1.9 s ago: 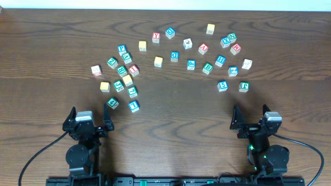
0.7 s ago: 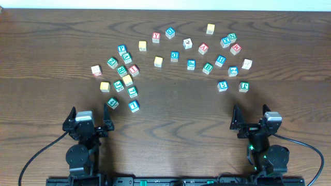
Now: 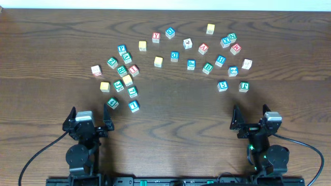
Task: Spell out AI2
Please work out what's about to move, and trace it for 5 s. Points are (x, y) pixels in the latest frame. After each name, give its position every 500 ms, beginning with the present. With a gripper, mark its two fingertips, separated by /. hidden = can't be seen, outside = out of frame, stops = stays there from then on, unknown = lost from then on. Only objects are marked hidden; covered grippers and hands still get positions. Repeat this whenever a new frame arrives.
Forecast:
robot's left gripper: (77, 108)/(105, 105) (77, 108)/(105, 105) (86, 108)/(113, 107) (94, 90)/(120, 91) (97, 86)/(122, 87) (95, 93)/(121, 93) (95, 91)/(121, 92) (95, 86)/(120, 88) (95, 78)/(121, 80) (99, 72)/(128, 69) (113, 66)/(139, 62)
robot's right gripper: (236, 106)/(261, 105) (236, 106)/(261, 105) (236, 106)/(261, 105) (235, 106)/(261, 105) (235, 106)/(261, 105) (235, 106)/(261, 105) (236, 105)/(262, 104) (236, 103)/(262, 100) (238, 83)/(267, 79) (237, 59)/(266, 56) (237, 58)/(264, 57)

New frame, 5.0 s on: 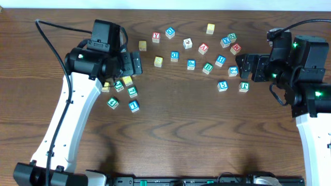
robot's left gripper: (113, 66)/(139, 62) (127, 67)/(142, 60) (130, 68)/(142, 62) (129, 67)/(141, 63) (127, 67)/(138, 62) (129, 71)/(139, 67) (130, 71)/(137, 68) (129, 67)/(135, 64) (154, 76)/(161, 75) (184, 86)/(191, 86) (190, 89)/(197, 90)
robot's right gripper: (237, 58)/(264, 57) (235, 65)/(262, 65) (234, 69)/(261, 68) stops

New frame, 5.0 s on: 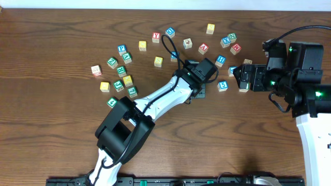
robot's left gripper: (190, 89)/(197, 90) (190, 90)/(196, 91) (188, 90)/(200, 90) (154, 77)/(166, 76) (132, 64)/(145, 62) (102, 70)/(115, 65) (94, 72)/(112, 64) (90, 72)/(110, 64) (89, 72)/(110, 64) stops
robot's right gripper: (234, 71)/(261, 71) (234, 71)/(261, 72) (234, 71)/(261, 72) (233, 71)/(259, 72) (226, 50)/(249, 51) (209, 28)/(223, 31) (200, 40)/(210, 45) (198, 44)/(207, 49) (199, 42)/(208, 47) (201, 47)/(206, 49) (201, 49)/(205, 50)

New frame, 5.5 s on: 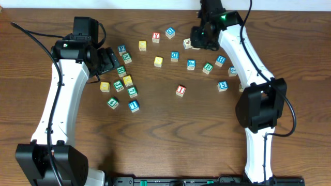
red letter A block: (197, 44) (170, 67) (168, 83) (173, 90) (176, 86) (170, 85) (168, 84) (164, 85) stops
robot's right gripper: (193, 44)/(197, 44) (164, 68)/(168, 67) (164, 84)/(169, 84) (171, 90)/(176, 89) (173, 85)/(178, 85) (168, 84)/(173, 84) (166, 83)/(170, 83) (162, 85)/(170, 84) (161, 85)/(171, 84) (159, 85)/(173, 84) (162, 71)/(177, 70)

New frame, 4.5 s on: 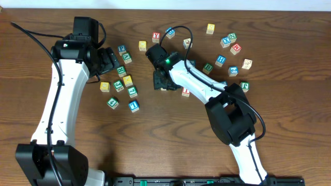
red letter I block: (186, 91) (186, 91) (186, 91) (186, 91) (184, 90) (181, 87) (178, 84) stops
robot's right gripper: (159, 85)/(173, 84) (162, 71)/(177, 70) (182, 82)/(195, 82) (182, 91)/(193, 91) (182, 90)/(189, 91) (177, 82)/(183, 83) (174, 80)/(180, 80) (176, 82)/(182, 83) (177, 83)/(182, 83) (177, 80)/(181, 81) (174, 77)/(180, 77)

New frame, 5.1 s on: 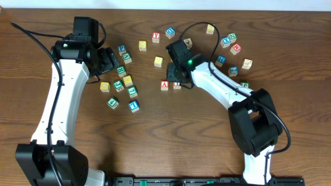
robot's right gripper: (172, 74)/(178, 75) (159, 84)/(159, 84) (158, 88)/(158, 88) (161, 86)/(161, 86) (162, 85)/(162, 85) (164, 82)/(164, 82) (165, 79)/(165, 79) (172, 86)/(172, 86) (176, 90)/(176, 90) (176, 88)/(176, 88) (176, 86)/(176, 86)

